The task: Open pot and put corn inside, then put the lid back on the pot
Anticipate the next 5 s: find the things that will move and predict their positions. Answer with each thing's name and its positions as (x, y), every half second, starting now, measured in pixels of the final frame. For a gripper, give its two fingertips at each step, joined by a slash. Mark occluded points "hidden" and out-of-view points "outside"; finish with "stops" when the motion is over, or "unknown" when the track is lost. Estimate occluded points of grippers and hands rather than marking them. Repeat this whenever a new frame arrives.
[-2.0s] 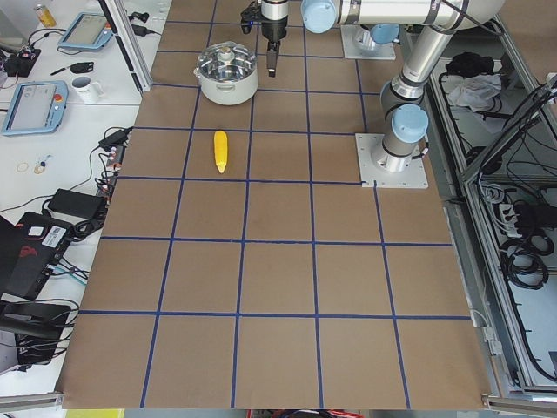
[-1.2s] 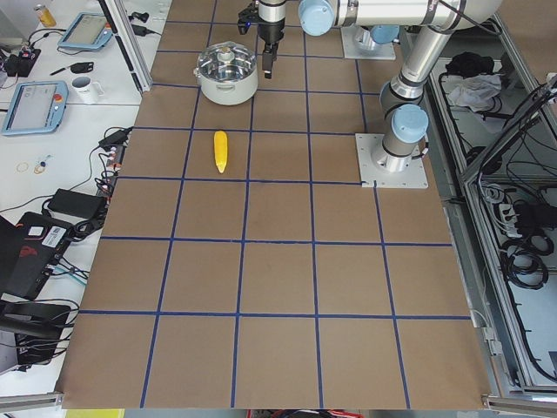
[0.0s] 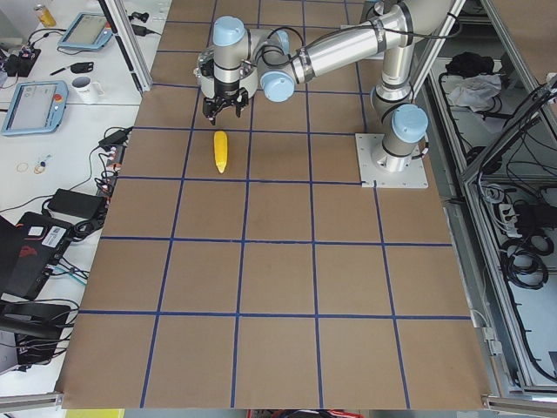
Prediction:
yellow corn cob: (221, 151) (221, 151) (221, 151) (221, 151) (222, 151) (222, 151) (219, 143) (217, 130) (216, 117) (218, 109) (218, 106)
robot's left gripper: (215, 125)/(237, 117) (212, 133)/(236, 130) (210, 142)/(233, 142) (210, 149)/(233, 149) (213, 155)/(235, 154) (218, 157)/(232, 156) (215, 150)/(226, 150) (212, 137)/(221, 138) (211, 123)/(220, 125) (212, 114)/(221, 116) (212, 114)/(221, 116)
robot's right gripper: outside outside outside outside (232, 14)/(235, 3) (222, 46)/(226, 34) (219, 51)/(223, 38) (221, 57)/(225, 43) (223, 60)/(227, 47) (225, 61)/(227, 53) (225, 60)/(227, 53)

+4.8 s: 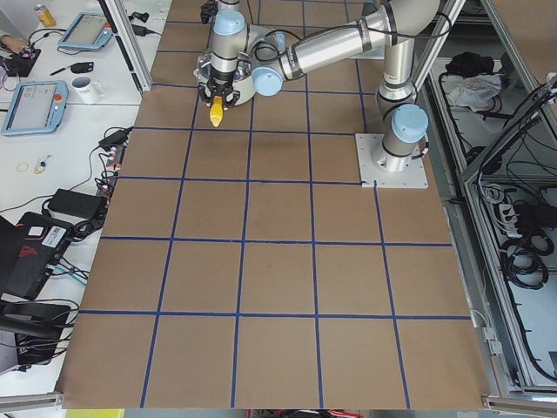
yellow corn cob: (218, 105) (218, 106) (220, 95) (223, 80) (223, 72) (223, 63) (223, 60) (225, 65) (226, 71) stops
robot's left gripper: (212, 113)/(221, 115) (212, 114)/(221, 116) (214, 107)/(222, 109) (216, 86)/(224, 87) (218, 65)/(226, 68) (215, 58)/(223, 61) (217, 62)/(225, 64) (215, 59)/(227, 63) (209, 49)/(230, 54) (209, 52)/(230, 52) (212, 76)/(230, 66)
robot's right gripper: (225, 61)/(227, 53) (224, 57)/(226, 50) (228, 34)/(230, 27) outside outside outside outside outside outside outside outside

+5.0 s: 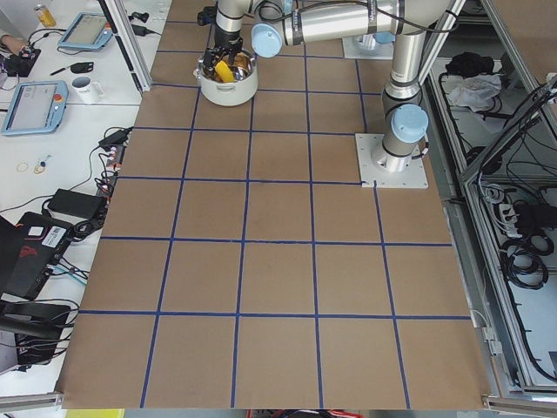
robot's left gripper: (212, 76)/(230, 66) (227, 76)/(237, 61) (239, 81)/(245, 66) (241, 81)/(247, 66) (255, 77)/(260, 61) (265, 82)/(269, 65) stops
robot's right gripper: outside (227, 11)/(227, 4) (224, 42)/(225, 35) (224, 52)/(225, 45) (225, 56)/(225, 48) (227, 59)/(227, 51) stops

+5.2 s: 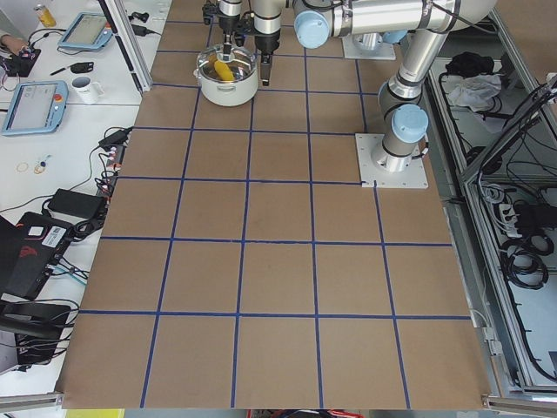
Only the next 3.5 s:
robot's right gripper: (226, 62)/(226, 55) (226, 62)/(226, 55) (226, 62)/(226, 55) (225, 55)/(226, 45) (245, 13)/outside outside stops

